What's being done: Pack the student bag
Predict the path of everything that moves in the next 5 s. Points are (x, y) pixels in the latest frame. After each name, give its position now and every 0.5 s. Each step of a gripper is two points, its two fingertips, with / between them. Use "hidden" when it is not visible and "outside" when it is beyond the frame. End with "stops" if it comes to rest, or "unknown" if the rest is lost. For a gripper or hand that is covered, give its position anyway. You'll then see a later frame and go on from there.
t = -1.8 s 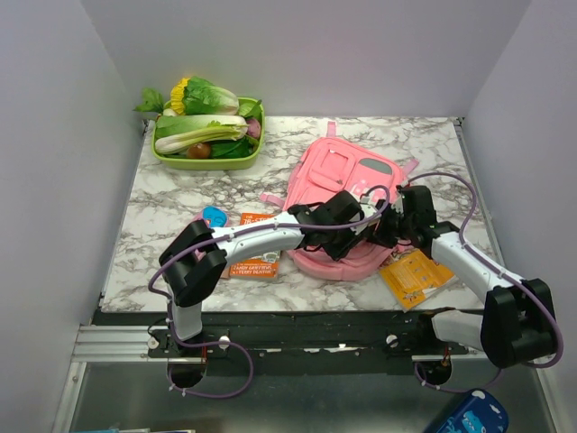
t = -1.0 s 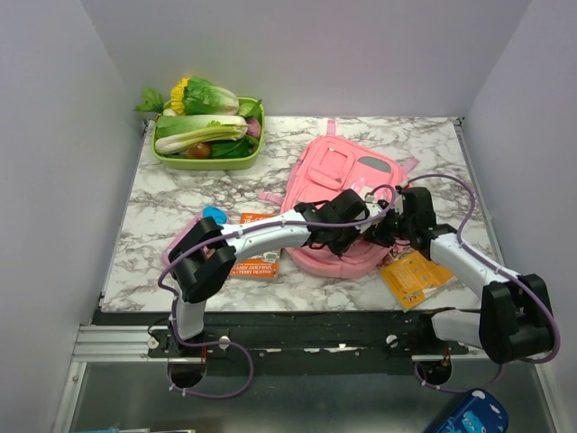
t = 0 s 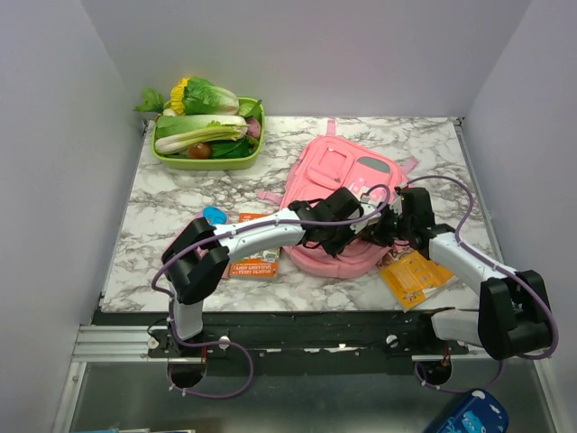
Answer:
brown wallet: (217, 261) (217, 261) (217, 261) (217, 261) (217, 261) (217, 261) hidden hidden hidden hidden (258, 231)
robot's left gripper: (341, 252)/(341, 252) (326, 243)/(326, 243) (288, 215)/(288, 215) (288, 212)/(288, 212) (249, 184)/(267, 195) (196, 172)/(217, 177) (192, 180)/(213, 185) (191, 180)/(213, 184) (189, 180)/(215, 185) (191, 184)/(216, 190) (234, 169)/(256, 184)
robot's right gripper: (353, 233)/(358, 236) (357, 230)/(358, 231) (362, 227)/(363, 228) (365, 215)/(365, 215) (360, 193)/(375, 198) (288, 224)/(308, 207) (233, 272)/(244, 243) (220, 290)/(224, 263) (219, 280)/(222, 264) (225, 267)/(225, 267) (273, 228)/(273, 228)

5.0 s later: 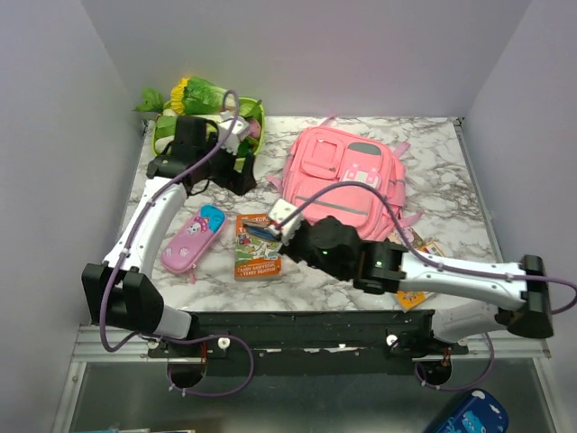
brown wallet: (259, 231) (359, 210) (390, 209) (391, 210) (391, 211) (390, 213) (382, 221) (374, 226) (371, 227) (352, 227) (338, 221)
robot's left gripper: (232, 169)/(254, 183) (307, 197)/(314, 221) (324, 194)/(326, 222) (327, 197)/(326, 224) (325, 201)/(324, 227) (327, 202)/(327, 207) (333, 198)/(333, 198) (331, 204)/(332, 205) (329, 202)/(330, 205) (331, 192)/(331, 192) (328, 192)/(328, 192)
robot's right gripper: (271, 228)/(271, 228) (385, 214)/(385, 214) (401, 216)/(401, 216) (403, 216)/(403, 216) (403, 217)/(403, 217) (402, 218)/(402, 218) (390, 226)/(390, 226) (383, 229)/(383, 229) (381, 230)/(381, 230) (368, 232)/(368, 232) (346, 222)/(346, 222)

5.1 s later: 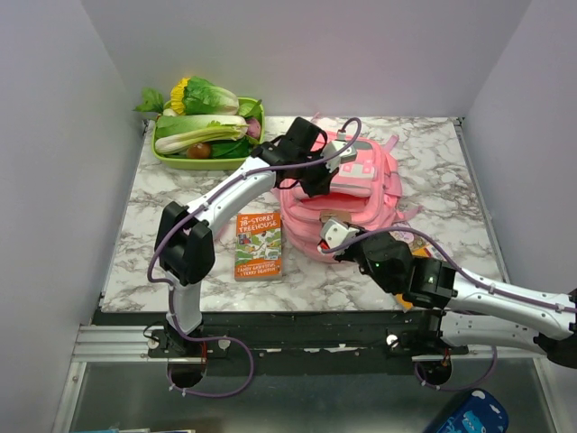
brown wallet: (335, 219) (331, 207) (328, 207) hidden hidden hidden hidden hidden hidden hidden hidden
robot's left gripper: (328, 192)/(328, 192) (328, 194)/(328, 194) (327, 195)/(327, 195) (328, 191)/(328, 191) (331, 194)/(331, 194) (333, 181)/(344, 200) (270, 171)/(285, 186) (260, 188)/(278, 199) (253, 184)/(273, 193) stops
robot's right gripper: (344, 222)/(344, 222) (339, 208)/(339, 208) (338, 204)/(338, 204) (332, 202)/(334, 199) (330, 194)/(347, 178) (313, 235)/(325, 222) (298, 235)/(309, 221) (284, 226)/(288, 213) (286, 223)/(290, 212) (285, 226)/(288, 215) (287, 229)/(290, 218)

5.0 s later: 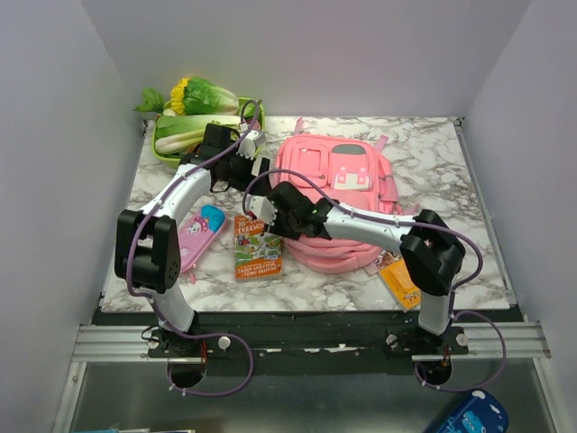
pink backpack: (335, 202) (336, 203) (336, 203) (336, 202) (340, 195) (342, 189) (342, 189) (342, 189) (342, 189) (345, 190) (347, 191)
dark illustrated book: (391, 245) (391, 245) (391, 245) (391, 245) (392, 241) (395, 232) (397, 230) (398, 229) (399, 228) (407, 226) (419, 224)
robot's left gripper: (252, 183)/(271, 192) (254, 182)/(274, 191) (283, 184)/(298, 200) (298, 180)/(312, 196) (297, 192)/(309, 206) (310, 200)/(310, 200) (327, 195)/(327, 195) (305, 188)/(318, 197) (307, 187)/(321, 196) (316, 190)/(316, 190) (323, 185)/(323, 185)
robot's right gripper: (287, 229)/(290, 218) (294, 219)/(294, 219) (321, 214)/(321, 214) (340, 236)/(341, 236) (357, 222)/(357, 222) (352, 211)/(366, 210) (342, 207)/(362, 212) (345, 212)/(364, 218) (346, 219)/(364, 226) (345, 221)/(361, 227) (320, 230)/(336, 235)

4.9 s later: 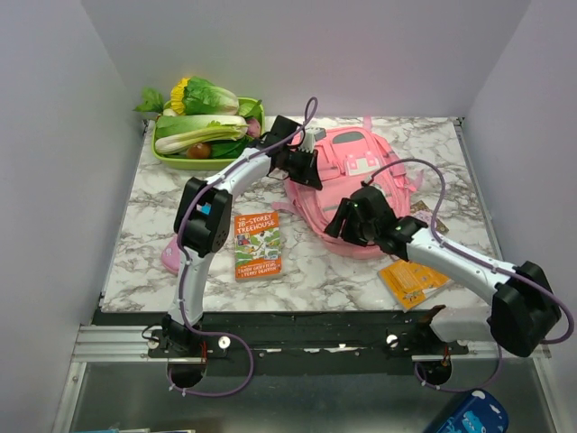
dark illustrated book: (418, 224) (419, 223) (419, 223) (419, 223) (419, 223) (420, 223) (421, 222) (424, 220) (426, 218) stops
robot's left gripper: (322, 187)/(322, 187) (327, 175)/(327, 175) (325, 180)/(325, 180) (329, 183)/(329, 183) (325, 180)/(325, 180) stops
robot's right gripper: (327, 230)/(342, 235) (322, 224)/(338, 231) (327, 214)/(341, 225) (330, 220)/(342, 230) (337, 225)/(344, 229) (334, 221)/(344, 227) (327, 219)/(339, 226) (343, 221)/(349, 224) (341, 218)/(348, 221) (351, 219)/(351, 219) (345, 216)/(358, 220)

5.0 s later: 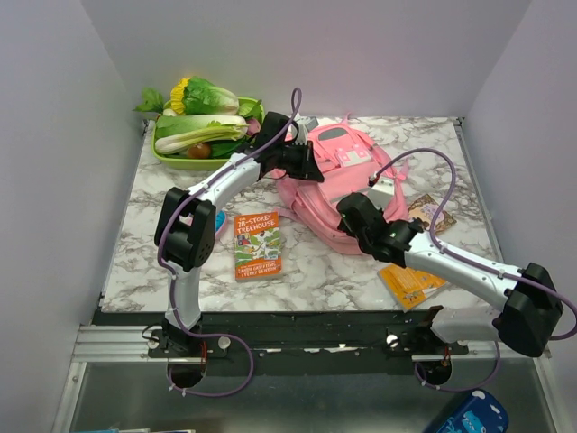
pink backpack: (342, 188) (341, 188) (341, 188) (341, 189) (341, 190) (341, 193) (341, 195) (340, 197) (338, 198) stops
robot's left gripper: (323, 178)/(323, 178) (323, 178)/(323, 178) (322, 178)/(322, 178) (322, 178)/(322, 178) (322, 178)/(322, 178) (321, 180)/(321, 180) (320, 182)/(320, 182) (314, 183)/(314, 183) (310, 184)/(310, 184) (300, 170)/(313, 177) (336, 207)/(347, 229)
robot's right gripper: (345, 216)/(358, 220) (339, 217)/(349, 220) (331, 223)/(338, 225) (333, 223)/(339, 224) (339, 223)/(339, 223) (338, 232)/(338, 232) (341, 233)/(341, 233) (355, 233)/(355, 233) (378, 228)/(378, 228) (371, 230)/(371, 230) (366, 230)/(366, 230)

